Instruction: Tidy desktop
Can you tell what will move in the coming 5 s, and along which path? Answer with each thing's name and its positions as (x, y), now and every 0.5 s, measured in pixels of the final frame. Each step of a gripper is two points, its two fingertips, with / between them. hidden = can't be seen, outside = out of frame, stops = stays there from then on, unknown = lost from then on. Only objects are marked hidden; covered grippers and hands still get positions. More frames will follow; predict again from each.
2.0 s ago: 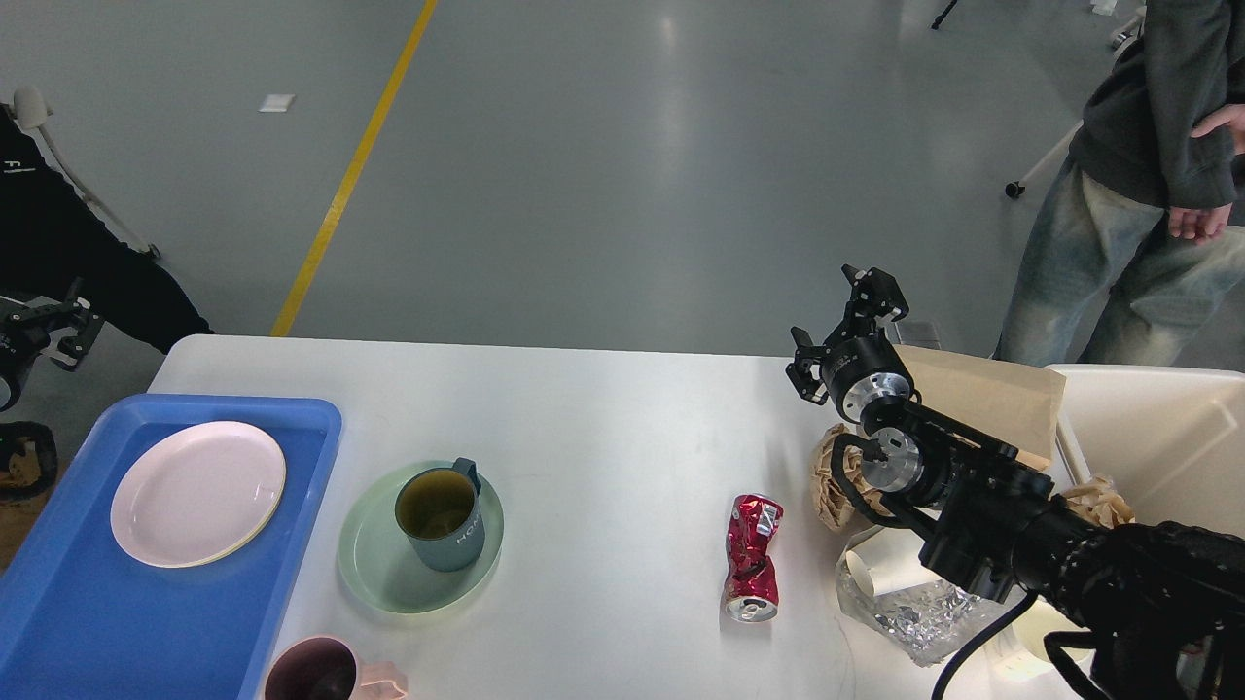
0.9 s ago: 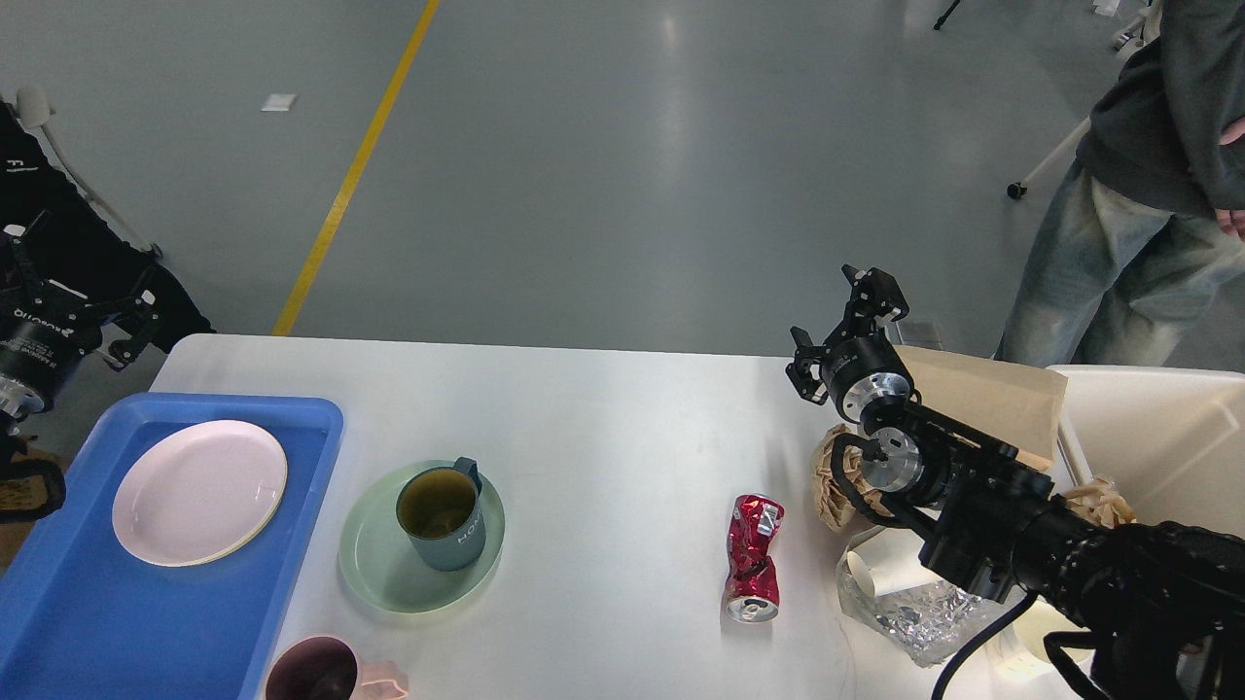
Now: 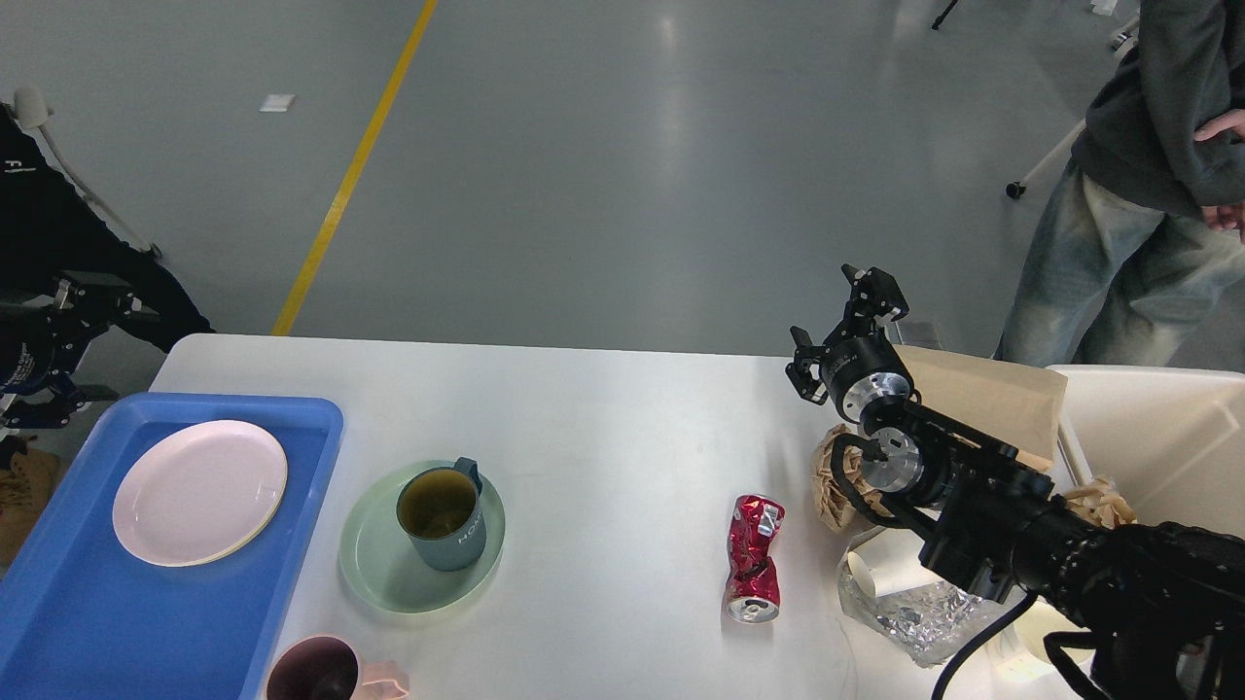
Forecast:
robot's left gripper: (147, 319)/(113, 392) (104, 420)/outside (168, 369)/(51, 389) (291, 425)/(189, 423) (356, 472)/(266, 471) (401, 467)/(319, 472) (412, 455)/(329, 458) (421, 476)/(337, 479) (414, 501)/(353, 502) (396, 508)/(374, 508) (382, 519)/(381, 519)

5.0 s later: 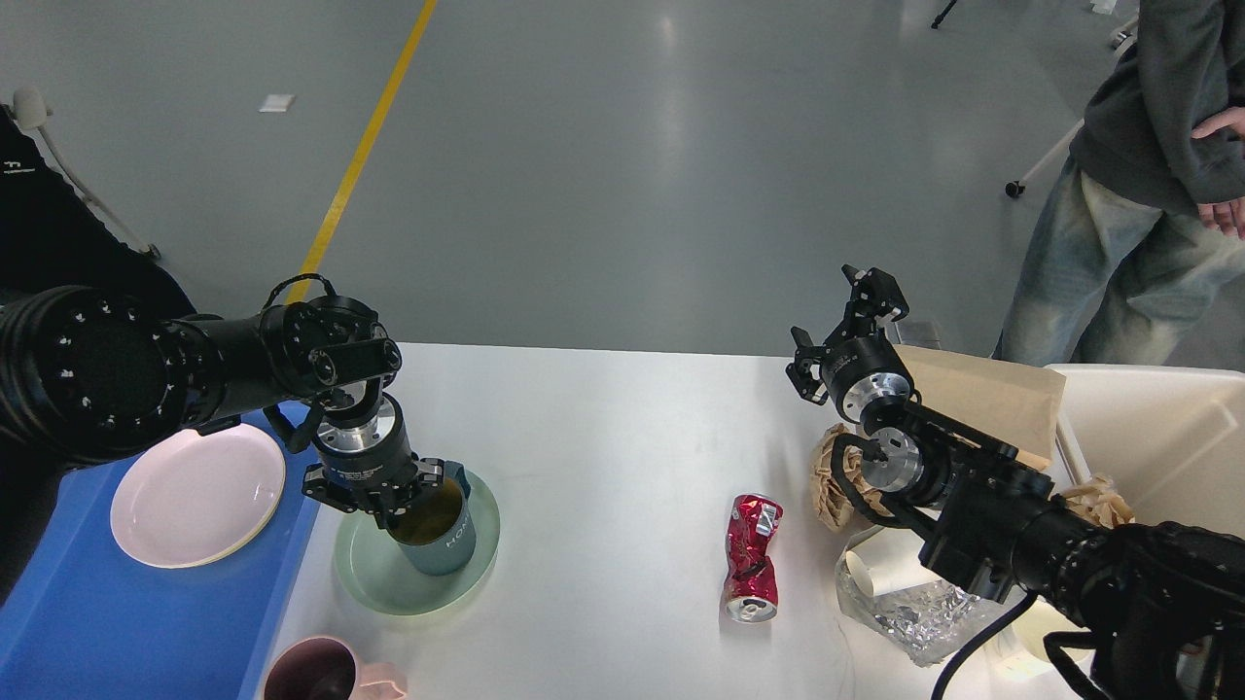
teal mug: (432, 521) (416, 509) (331, 451) (143, 479) (96, 536) (68, 591) (47, 640) (51, 654) stops
robot's left gripper: (383, 517)/(381, 517) (367, 501)/(367, 501) (293, 432)/(293, 432) (69, 486)/(69, 486) outside (2, 608)/outside outside outside outside (51, 421)/outside (232, 349)/(129, 366)

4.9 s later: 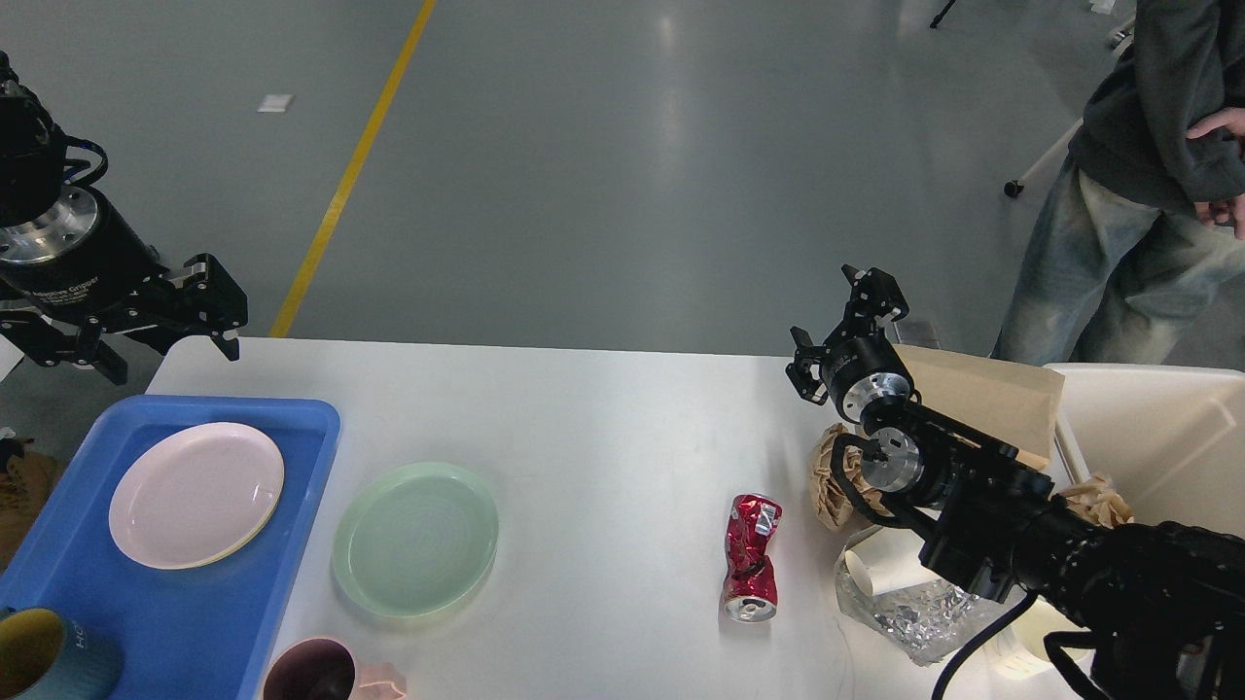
pink mug: (327, 682) (327, 682) (327, 682) (327, 682) (327, 682) (327, 682) (327, 682) (325, 688) (335, 624) (287, 568) (196, 541)
robot's left gripper: (226, 350)/(122, 369) (283, 455)/(182, 467) (307, 589)/(208, 602) (332, 634)/(234, 652) (313, 657)/(213, 674) (314, 676)/(223, 686) outside outside (267, 657)/(267, 657) (243, 541)/(243, 541) (116, 549)/(116, 549)

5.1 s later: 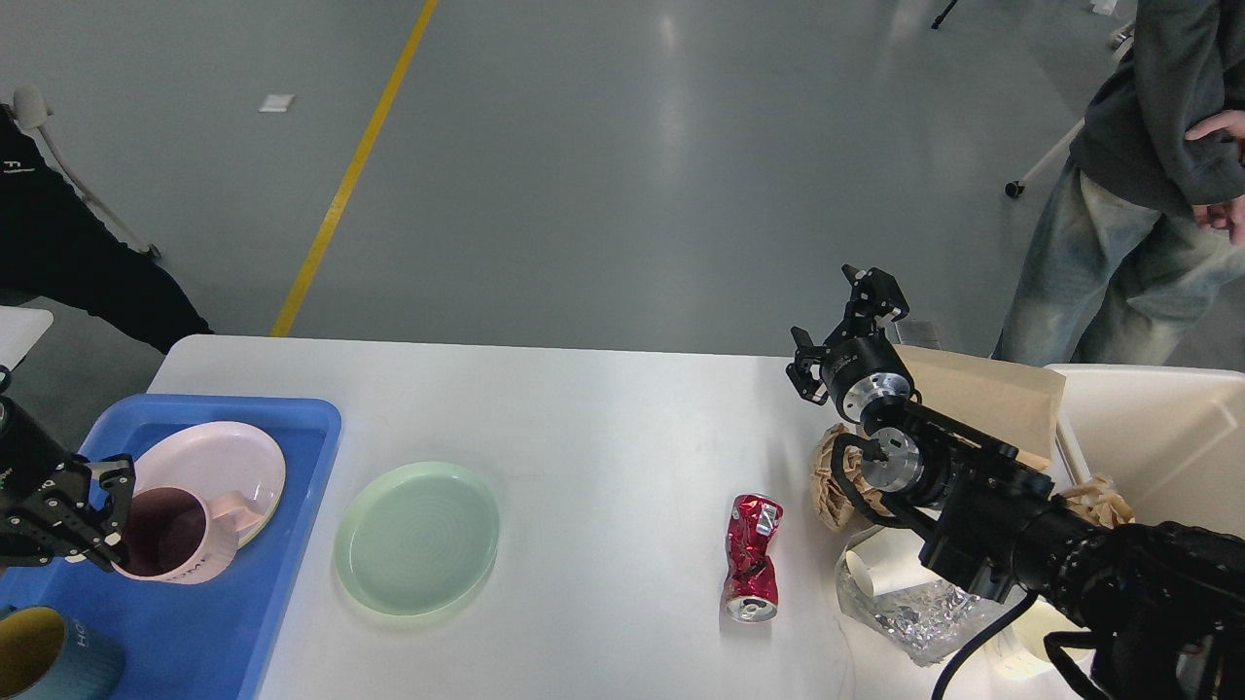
pink mug: (181, 537) (171, 586) (179, 613) (173, 623) stops
robot's left gripper: (111, 559)/(111, 559) (97, 621)/(97, 621) (115, 640)/(97, 650) (150, 613)/(62, 661) (164, 447)/(64, 468) (225, 284)/(125, 287) (282, 373)/(195, 379) (336, 395)/(265, 421) (357, 460)/(280, 475) (355, 499)/(278, 515) (370, 494)/(296, 514)

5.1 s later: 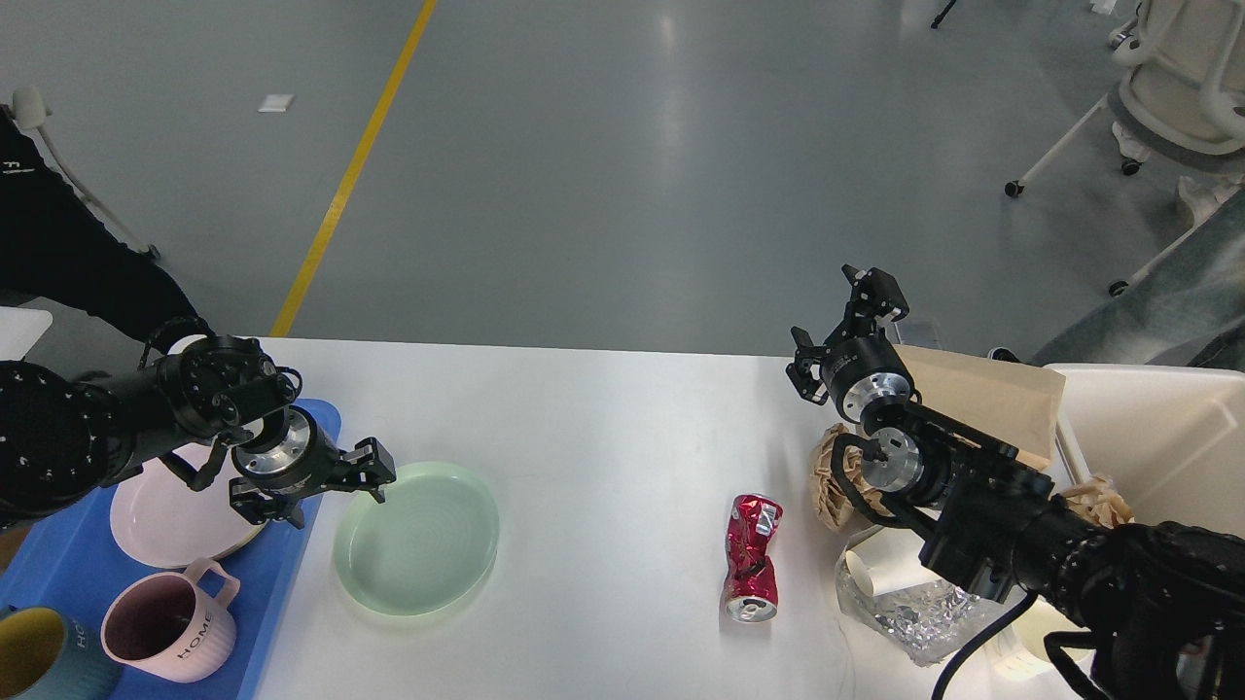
light green plate: (416, 541) (416, 541) (416, 541) (416, 541) (418, 546) (426, 575) (409, 518) (346, 336) (223, 328) (171, 413) (178, 444)
robot's left gripper: (372, 494)/(298, 516) (387, 513)/(316, 538) (388, 535)/(315, 560) (382, 543)/(314, 567) (352, 564)/(332, 571) (337, 599)/(337, 599) (314, 543)/(314, 543) (261, 358)/(261, 358) (93, 361)/(93, 361) (81, 470)/(81, 470) (97, 516)/(96, 518)

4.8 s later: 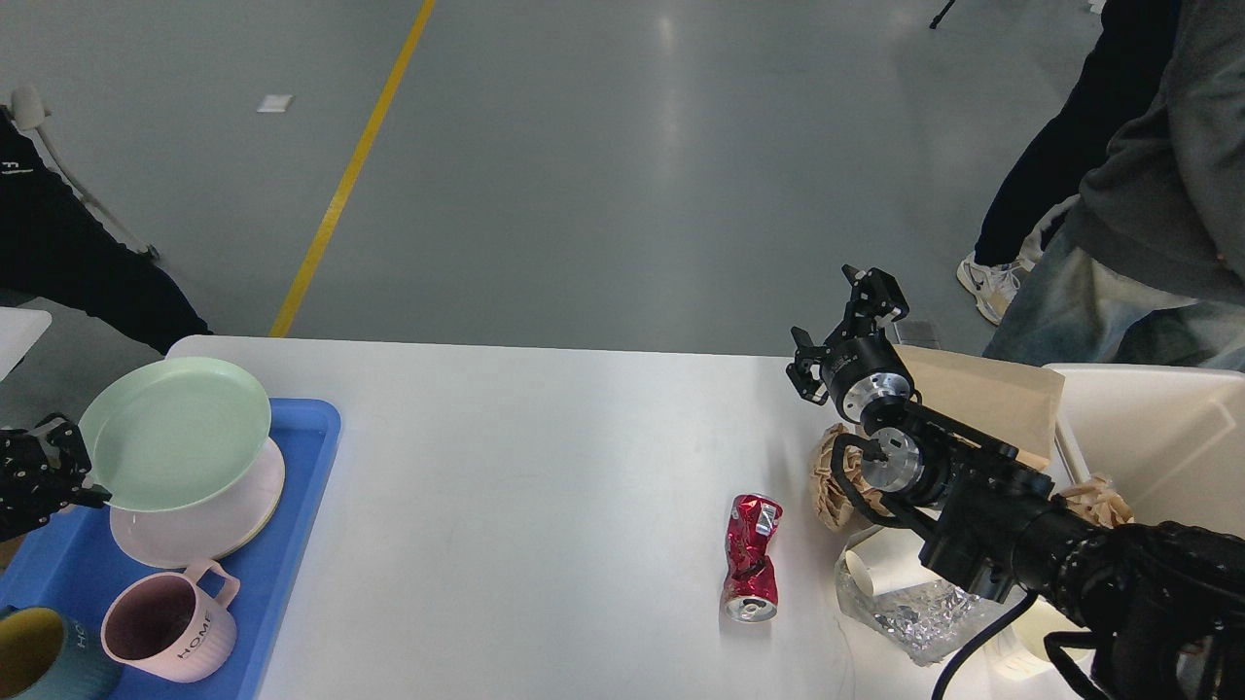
light green plate: (173, 434) (185, 462) (198, 490) stops
robot's left gripper: (94, 500)/(93, 501) (100, 520)/(92, 530) (95, 446)/(38, 519) (125, 290)/(90, 364) (197, 254)/(220, 332) (129, 203)/(201, 264) (102, 205)/(181, 261) (106, 204)/(184, 261) (115, 223)/(195, 275) (225, 263)/(297, 308) (249, 297)/(317, 341)

